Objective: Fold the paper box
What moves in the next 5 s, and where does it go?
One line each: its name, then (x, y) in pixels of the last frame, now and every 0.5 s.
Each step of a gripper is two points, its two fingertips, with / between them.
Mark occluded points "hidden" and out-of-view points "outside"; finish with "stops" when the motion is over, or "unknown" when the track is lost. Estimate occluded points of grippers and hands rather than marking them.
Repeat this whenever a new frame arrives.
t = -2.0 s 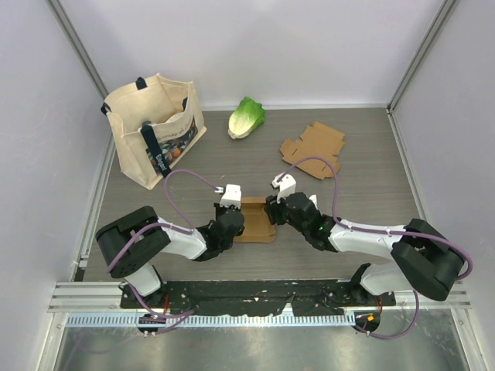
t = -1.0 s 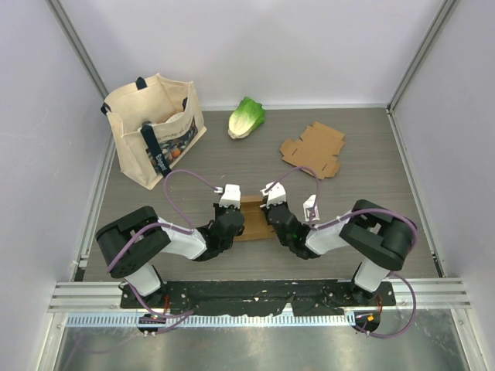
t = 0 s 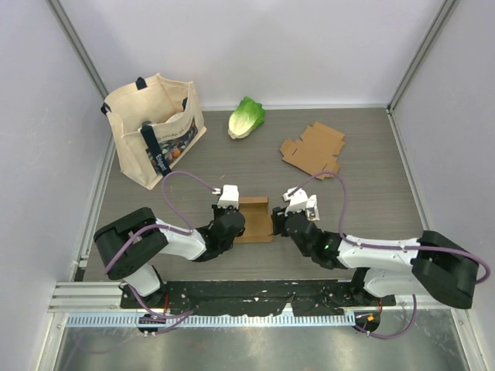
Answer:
robot's right gripper: (273, 215)/(288, 210) (263, 194)/(276, 196) (270, 214)/(281, 210) (269, 210)/(276, 206) (263, 204)/(269, 201) (265, 201)/(266, 201) (260, 207)/(272, 202) (270, 216)/(277, 213) (261, 210)/(267, 207) (267, 203)/(268, 203) (275, 212)/(287, 209)

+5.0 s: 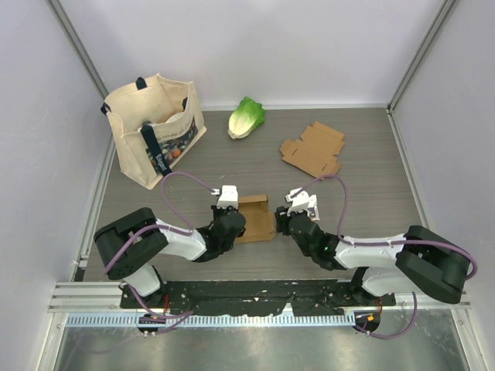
small brown cardboard box: (252, 219) (251, 219) (249, 217) (250, 217) (252, 217) (251, 217) (248, 218) (245, 218) (242, 216) (238, 211) (239, 211)
robot's left gripper: (228, 203)/(229, 203) (228, 203)/(229, 203) (228, 203)/(228, 203) (229, 202)/(229, 202) (228, 201)/(229, 201) (227, 201)/(228, 201) (223, 205)/(224, 205) (221, 207)/(221, 207) (209, 215)/(228, 213) (236, 226)/(257, 238) (248, 229)/(257, 248)
robot's right gripper: (276, 213)/(287, 209) (265, 209)/(276, 204) (264, 196)/(265, 196) (263, 200)/(272, 198) (269, 213)/(283, 209) (268, 212)/(280, 207) (272, 227)/(285, 227) (265, 234)/(268, 235) (263, 233)/(263, 233) (262, 228)/(262, 228) (263, 229)/(263, 229)

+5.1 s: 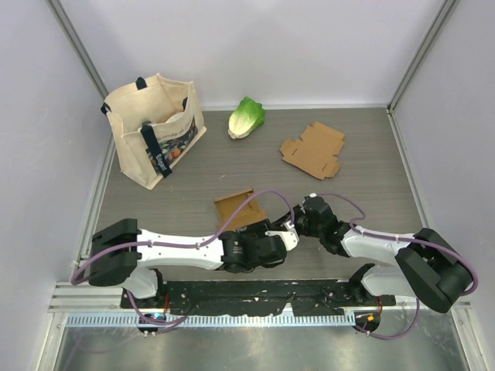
small brown cardboard box: (240, 211) (246, 209) (228, 216) (211, 223) (213, 229) (218, 228) (232, 224) (239, 222) (243, 221) stops
robot's left gripper: (250, 228)/(256, 244) (254, 230)/(254, 230) (245, 203)/(245, 203) (217, 204)/(217, 204) (215, 208)/(215, 208) (214, 215)/(222, 204) (197, 218)/(212, 207) (218, 213)/(224, 211) (220, 215)/(229, 213) (222, 216)/(229, 215) (224, 221)/(228, 221)
robot's right gripper: (264, 229)/(264, 230) (267, 214)/(275, 226) (297, 188)/(319, 192) (252, 236)/(270, 221) (225, 230)/(240, 215) (230, 218)/(232, 216) (248, 208)/(248, 208) (258, 210)/(261, 204) (264, 211)/(281, 202) (262, 234)/(274, 234) (260, 233)/(265, 234)

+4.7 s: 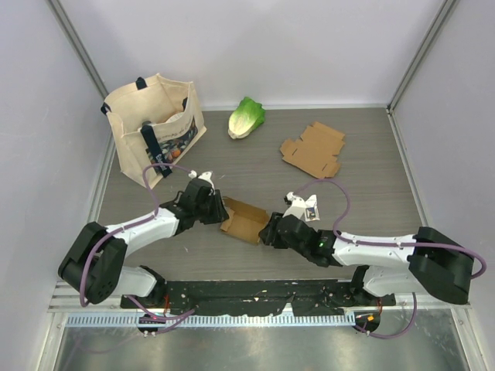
small white printed packet: (311, 209) (311, 209) (311, 209) (311, 209) (311, 209) (311, 209) (308, 210) (290, 228) hidden (247, 225) (247, 225)
robot's left gripper: (223, 217)/(228, 216) (226, 220)/(227, 220) (225, 218)/(225, 218) (224, 222)/(227, 222) (217, 223)/(236, 225) (205, 219)/(227, 219) (203, 218)/(224, 220) (193, 213)/(217, 213) (198, 217)/(219, 213) (197, 219)/(217, 214) (205, 207)/(222, 208)
robot's right gripper: (260, 234)/(269, 235) (260, 232)/(263, 232) (261, 226)/(262, 227) (262, 226)/(263, 226) (260, 225)/(275, 225) (312, 202)/(335, 209) (298, 206)/(317, 206) (290, 222)/(294, 221) (243, 233)/(247, 230) (247, 219)/(261, 206) (262, 210)/(272, 201)

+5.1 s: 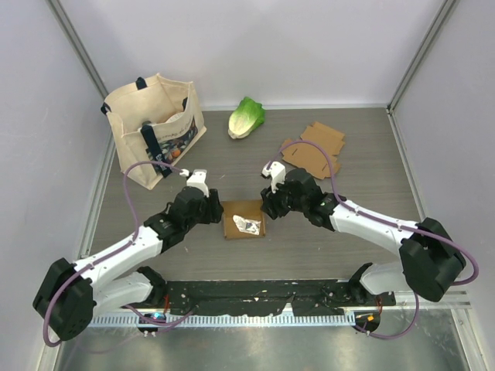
small brown cardboard box: (244, 219) (247, 218) (248, 218) (249, 219) (248, 210) (246, 203) (252, 203) (256, 209) (262, 211) (265, 210) (268, 212)
small white printed packet: (247, 225) (249, 224) (251, 225) (251, 226) (250, 218) (248, 210) (254, 211) (258, 215) (263, 216) (266, 215) (269, 216)
robot's left gripper: (209, 207)/(222, 208) (210, 201)/(229, 203) (219, 198)/(232, 203) (223, 203)/(232, 207) (227, 203)/(228, 204) (228, 184)/(228, 184) (232, 189)/(232, 189) (238, 196)/(238, 196) (243, 199)/(244, 199) (248, 199)/(249, 199) (251, 201)/(251, 201)
robot's right gripper: (262, 209)/(269, 201) (265, 206)/(270, 202) (268, 204)/(268, 203) (269, 204)/(269, 204) (270, 202)/(270, 202) (268, 194)/(268, 194) (272, 192)/(273, 192) (278, 199)/(279, 199) (282, 201)/(283, 201) (285, 201)/(285, 202) (287, 203)/(288, 203)

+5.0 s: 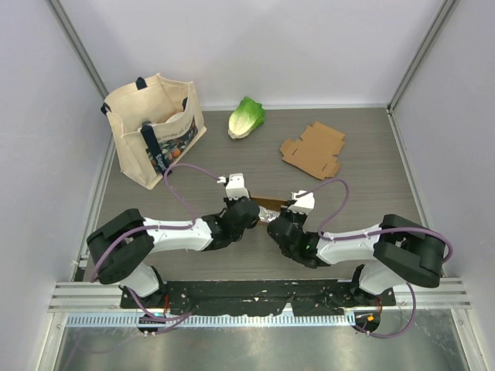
robot's left gripper: (251, 202)/(251, 202) (247, 214)/(247, 214) (236, 211)/(253, 213) (232, 203)/(245, 205) (237, 196)/(247, 198) (242, 195)/(243, 195) (243, 197)/(244, 197) (246, 200)/(246, 200) (247, 205)/(248, 205) (247, 210)/(247, 210) (246, 212)/(247, 212)
robot's right gripper: (288, 203)/(288, 203) (286, 208)/(290, 208) (282, 207)/(300, 205) (277, 211)/(292, 206) (279, 200)/(284, 199) (279, 198)/(279, 198) (280, 199)/(280, 199) (282, 202)/(282, 202) (284, 206)/(284, 206) (275, 216)/(290, 214) (270, 191)/(282, 194)

